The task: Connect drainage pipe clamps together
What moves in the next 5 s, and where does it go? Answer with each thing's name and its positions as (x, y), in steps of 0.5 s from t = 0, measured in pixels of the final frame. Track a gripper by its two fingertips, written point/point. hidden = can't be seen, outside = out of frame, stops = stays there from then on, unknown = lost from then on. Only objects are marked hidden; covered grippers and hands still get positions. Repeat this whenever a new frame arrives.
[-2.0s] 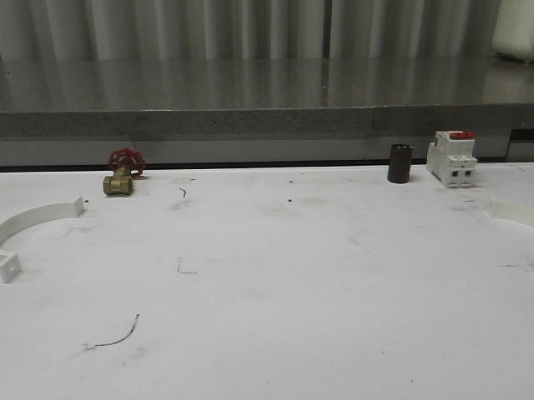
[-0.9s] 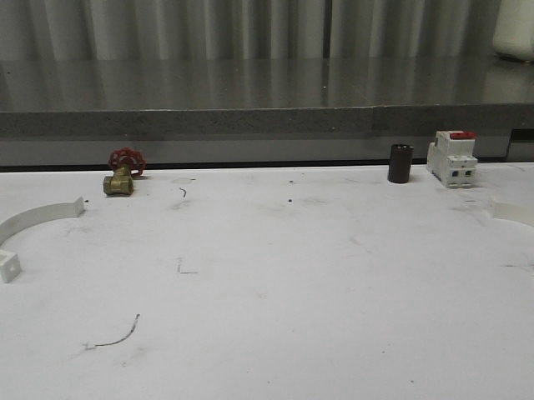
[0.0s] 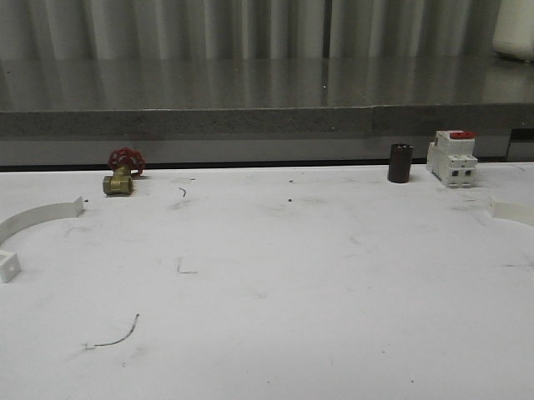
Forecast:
white half-ring pipe clamp: (30, 238) (30, 238) (30, 238) (30, 238) (30, 238) (32, 236) (50, 224) (164, 161) (223, 193) (282, 226) (283, 230)
robot's left gripper: outside outside outside outside/(25, 230) outside/(26, 232) outside/(16, 239) (3, 234)/(15, 235) (126, 163)/(137, 164) (238, 174)/(251, 176) (246, 227)/(259, 227) (246, 235)/(261, 235)

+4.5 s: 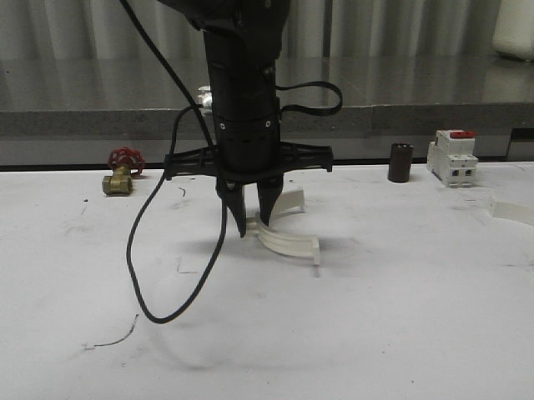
robot's left gripper: (246, 228)/(259, 227) (246, 235)/(261, 235) (239, 174)/(272, 177) outside outside outside stops

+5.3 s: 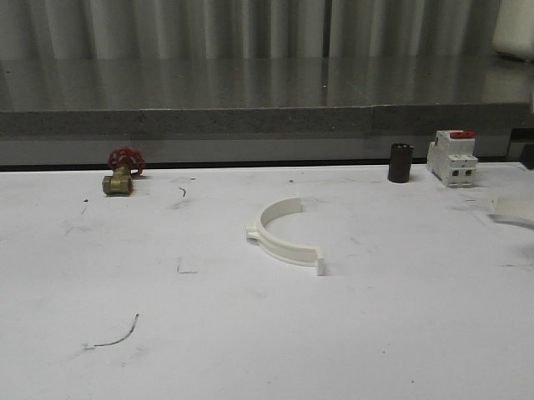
white half-ring pipe clamp: (532, 224) (475, 213) (417, 202) (359, 191) (349, 210) (343, 222) (338, 229) (335, 229) stops
robot's right gripper: outside outside (433, 86)/(456, 87) (379, 185)/(398, 185) (368, 209)/(386, 209) (361, 210)/(379, 210) (357, 222)/(375, 222) (352, 222)/(370, 222) (343, 222)/(379, 223) (381, 84)/(419, 81) outside

